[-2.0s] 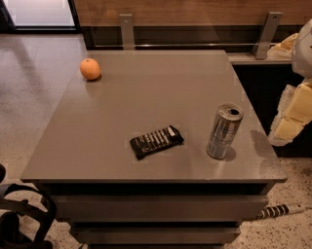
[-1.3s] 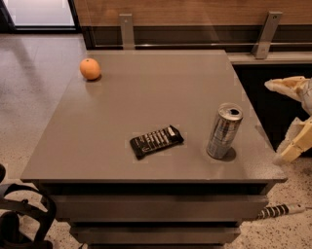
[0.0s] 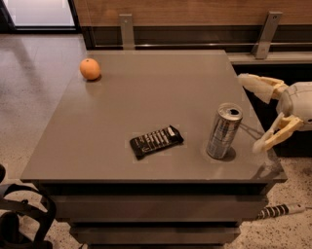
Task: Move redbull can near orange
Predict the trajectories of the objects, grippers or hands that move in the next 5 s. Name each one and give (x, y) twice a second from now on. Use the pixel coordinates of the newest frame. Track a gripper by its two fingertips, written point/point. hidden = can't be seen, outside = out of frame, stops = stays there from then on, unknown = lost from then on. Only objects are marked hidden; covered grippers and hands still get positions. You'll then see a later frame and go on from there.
silver Red Bull can: (224, 132) (224, 132) (224, 132) (224, 132) (224, 132) (224, 132) (224, 131) (223, 130) (223, 129) (215, 100) (208, 72)
robot gripper with cream fingers: (238, 77)/(254, 149) (238, 88)/(252, 156) (237, 98)/(249, 162) (237, 103)/(246, 166) (238, 98)/(245, 163) (234, 94)/(240, 160) (226, 98)/(230, 152) (218, 105)/(220, 141) (211, 112)/(211, 129) (204, 83)/(202, 99) (197, 54)/(194, 68)

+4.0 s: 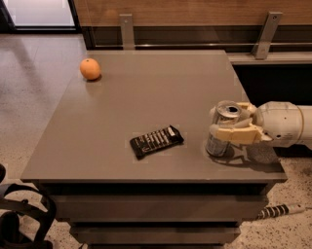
silver Red Bull can: (223, 129) (215, 100) (208, 72) (174, 39) (138, 28) (141, 31) (147, 38) (148, 43) (138, 46) (128, 49) (123, 52)
robot gripper with cream fingers: (211, 112)/(211, 129) (204, 83)/(202, 99) (197, 54)/(194, 68) (161, 23)/(157, 34) (123, 12)/(119, 23) (127, 15)/(123, 25) (135, 22)/(131, 31) (137, 28)/(134, 37) (127, 32)/(124, 40) (117, 36)/(114, 44) (112, 39)/(109, 47)

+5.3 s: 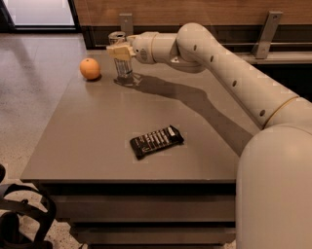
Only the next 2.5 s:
silver Red Bull can: (121, 55) (115, 59) (110, 62) (109, 63) stops
robot gripper with cream fingers: (110, 42)/(107, 50) (104, 46)/(100, 54) (99, 49)/(95, 57) (98, 50)/(94, 58) (97, 51)/(93, 59) (97, 52)/(92, 60)

